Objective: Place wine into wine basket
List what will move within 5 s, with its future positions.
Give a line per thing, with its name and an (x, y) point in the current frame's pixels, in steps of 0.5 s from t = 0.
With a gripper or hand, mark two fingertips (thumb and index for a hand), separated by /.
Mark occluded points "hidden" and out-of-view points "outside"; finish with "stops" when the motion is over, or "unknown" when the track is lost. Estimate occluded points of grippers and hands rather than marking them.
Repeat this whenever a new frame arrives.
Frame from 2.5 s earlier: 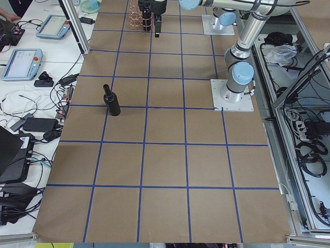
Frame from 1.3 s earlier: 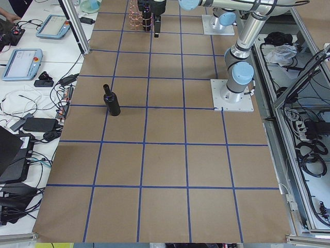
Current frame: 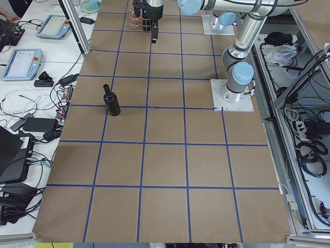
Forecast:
robot's left gripper: (154, 43)/(152, 31) (142, 68)/(142, 55) (122, 85)/(124, 71) (112, 95)/(114, 82) (109, 98)/(111, 84) (108, 99)/(110, 85) (107, 98)/(110, 85) (105, 99)/(109, 87) (104, 98)/(108, 87) (105, 96)/(107, 90) (106, 92)/(107, 87)

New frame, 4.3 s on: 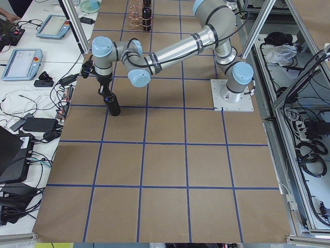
dark wine bottle: (111, 102) (112, 100) (116, 85) (121, 67) (132, 53) (141, 47) (146, 46) (152, 45) (154, 45) stops
human hand: (17, 17)/(21, 19) (17, 17)/(21, 19) (17, 17)/(21, 19) (17, 17)/(21, 19) (17, 17)/(21, 19) (21, 14)/(25, 16) (28, 10)/(34, 11) (36, 5)/(42, 6) (40, 4)/(45, 4) (42, 4)/(47, 5) (44, 4)/(48, 5)
robot's left gripper: (105, 96)/(107, 90) (105, 94)/(107, 89) (107, 79)/(109, 75) (116, 59)/(116, 55) (129, 42)/(129, 39) (144, 38)/(143, 34) (148, 37)/(148, 33) (151, 37)/(150, 34) (152, 38)/(152, 34) (153, 38)/(152, 30) (152, 31)/(152, 21)

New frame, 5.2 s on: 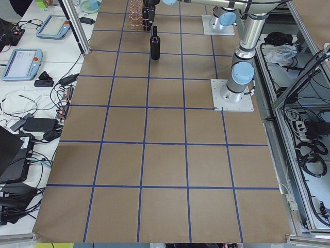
dark wine bottle: (155, 45) (155, 45) (155, 45) (155, 45) (155, 45) (155, 45) (155, 45) (155, 45) (155, 45) (155, 37) (156, 27)
human hand: (45, 4)/(49, 5) (46, 5)/(50, 7) (43, 7)/(47, 9) (31, 12)/(35, 13) (19, 16)/(23, 18) (16, 17)/(21, 19) stops
robot's left gripper: (150, 26)/(150, 16) (147, 28)/(148, 18) (149, 39)/(150, 28) (151, 41)/(153, 31) stops
robot's right gripper: outside outside outside outside (150, 14)/(153, 6) (149, 27)/(152, 19) (151, 31)/(154, 24) (155, 35)/(157, 28) (156, 37)/(157, 29) (156, 34)/(156, 31) (155, 28)/(155, 25)

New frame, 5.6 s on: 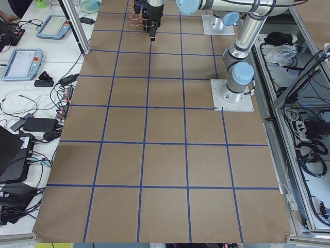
dark wine bottle: (156, 15) (151, 8) (148, 5) (147, 4) (147, 6) (147, 9) (147, 11) stops

